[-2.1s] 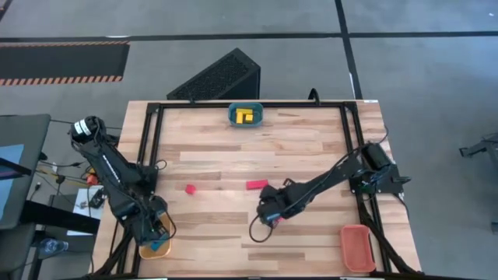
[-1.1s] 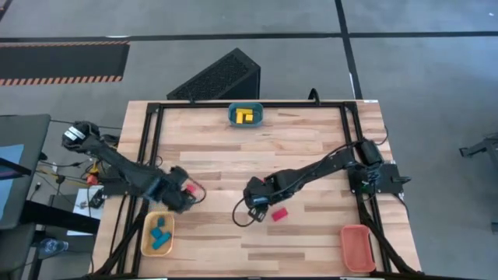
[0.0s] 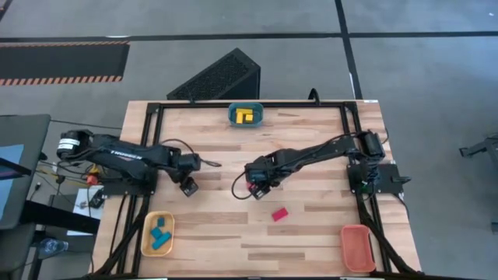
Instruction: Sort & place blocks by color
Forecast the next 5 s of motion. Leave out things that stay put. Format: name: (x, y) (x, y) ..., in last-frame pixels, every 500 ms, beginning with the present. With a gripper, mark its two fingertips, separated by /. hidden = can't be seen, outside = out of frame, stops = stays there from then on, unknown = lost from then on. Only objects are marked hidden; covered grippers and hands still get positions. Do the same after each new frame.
small red cube: (190, 189) (232, 176) (277, 179) (327, 206) (332, 217) (335, 205) (326, 190) (304, 180) (291, 170) (283, 165) (286, 171)
robot's left gripper: (188, 182)/(191, 186) (231, 168)/(232, 171) (282, 169)/(284, 173) (338, 205)/(338, 211) (334, 221)/(332, 228) (340, 204)/(340, 211) (327, 192)/(328, 197) (307, 179)/(308, 185) (294, 165)/(295, 172) (286, 161)/(287, 169) (285, 161)/(286, 168)
robot's right gripper: (264, 188)/(271, 182) (273, 158)/(278, 152) (306, 167)/(308, 163) (327, 158)/(327, 158) (334, 175)/(334, 174) (335, 188)/(336, 187) (332, 177)/(333, 175) (323, 172)/(322, 167) (292, 167)/(289, 162) (284, 164)/(278, 161) (282, 171)/(277, 168)

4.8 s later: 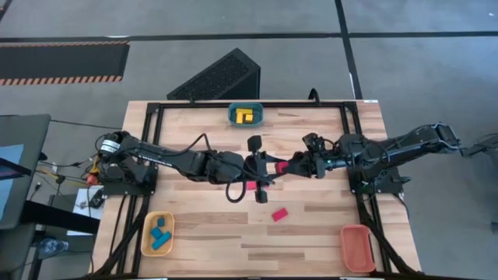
small red cube: (282, 167) (294, 177) (306, 187) hidden hidden hidden hidden (350, 247) stops
long red block: (257, 184) (257, 184) (257, 184) (257, 184) (257, 184) (257, 183) (256, 182) (256, 180) (259, 177) (261, 173) (263, 170)
robot's left gripper: (285, 161)/(286, 168) (285, 164)/(286, 172) (276, 167)/(278, 181) (260, 164)/(261, 177) (259, 169)/(259, 179) (260, 168)/(261, 178) (256, 170)/(257, 179) (256, 177)/(258, 185) (256, 178)/(258, 182) (263, 167)/(265, 172) (264, 167)/(264, 173)
robot's right gripper: (283, 171)/(277, 168) (281, 171)/(279, 170) (292, 183)/(293, 181) (350, 224)/(354, 220) (364, 245)/(370, 240) (347, 240)/(358, 234) (327, 216)/(337, 211) (301, 198)/(308, 191) (300, 176)/(307, 168) (282, 172)/(287, 171) (265, 171)/(269, 171)

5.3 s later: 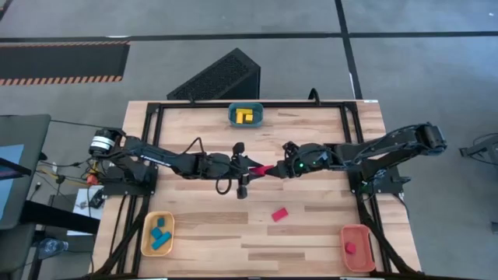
long red block: (263, 170) (279, 170) (322, 177) (349, 203) (366, 231) (363, 249) (357, 249) stops
medium red block: (279, 214) (279, 214) (279, 214) (279, 214) (279, 214) (279, 214) hidden (279, 215) (281, 215) (282, 207) (281, 182)
robot's left gripper: (263, 167)/(264, 173) (263, 162)/(265, 169) (261, 155)/(266, 163) (262, 157)/(267, 166) (275, 175)/(280, 185) (286, 190)/(290, 201) (289, 200)/(292, 211) (280, 206)/(283, 217) (279, 209)/(283, 220) (279, 209)/(280, 214) (278, 174)/(280, 179)
robot's right gripper: (264, 173)/(266, 172) (281, 172)/(282, 172) (323, 179)/(324, 177) (352, 200)/(352, 198) (372, 237)/(372, 234) (371, 253)/(370, 245) (357, 244)/(356, 228) (344, 233)/(342, 217) (336, 225)/(334, 210) (332, 222)/(333, 207) (312, 207)/(313, 194)

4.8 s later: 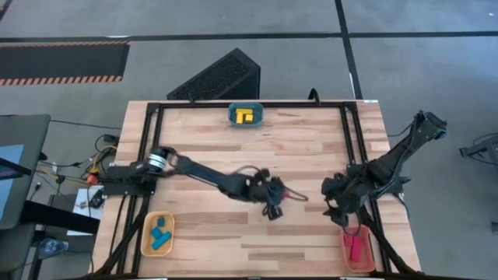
medium red block: (282, 195) (279, 161) (286, 160) (290, 166) (306, 169) hidden hidden hidden (350, 255) stops
robot's left gripper: (280, 194)/(282, 199) (277, 157)/(278, 163) (284, 156)/(285, 163) (286, 162)/(287, 169) (276, 141)/(280, 153) (265, 132)/(271, 143) (260, 127)/(265, 138) (256, 120)/(263, 130) (261, 120)/(268, 129) (268, 122)/(272, 126) (273, 130)/(273, 130)
robot's right gripper: (324, 215)/(325, 201) (300, 164)/(303, 155) (287, 164)/(291, 157) (284, 167)/(286, 163) (314, 178)/(315, 177) (354, 214)/(354, 212) (360, 246)/(360, 245) (355, 255)/(358, 249) (332, 234)/(332, 229) (317, 190)/(317, 187) (318, 181)/(318, 180)

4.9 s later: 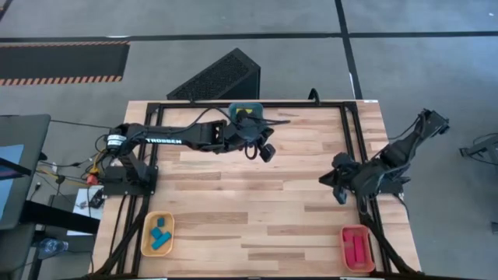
robot's left gripper: (272, 130)/(272, 130) (282, 139)/(283, 139) (278, 164)/(278, 164) (274, 178)/(274, 178) (276, 178)/(276, 178) (256, 172)/(256, 172) (226, 167)/(226, 167) (197, 161)/(197, 161) stops
robot's right gripper: (319, 182)/(320, 180) (324, 165)/(324, 165) (326, 158)/(326, 158) (319, 166)/(319, 166) (315, 154)/(315, 154) (301, 139)/(302, 139) (288, 148)/(288, 148) (289, 155)/(289, 154) (297, 162)/(297, 162) (313, 164)/(313, 164) (316, 171)/(316, 171)

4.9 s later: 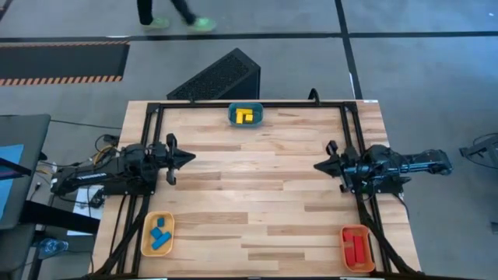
robot's right gripper: (315, 166)/(315, 166) (321, 174)/(321, 174) (316, 168)/(316, 168) (317, 167)/(317, 166) (319, 173)/(318, 173) (318, 174)/(318, 173) (314, 177)/(314, 177) stops

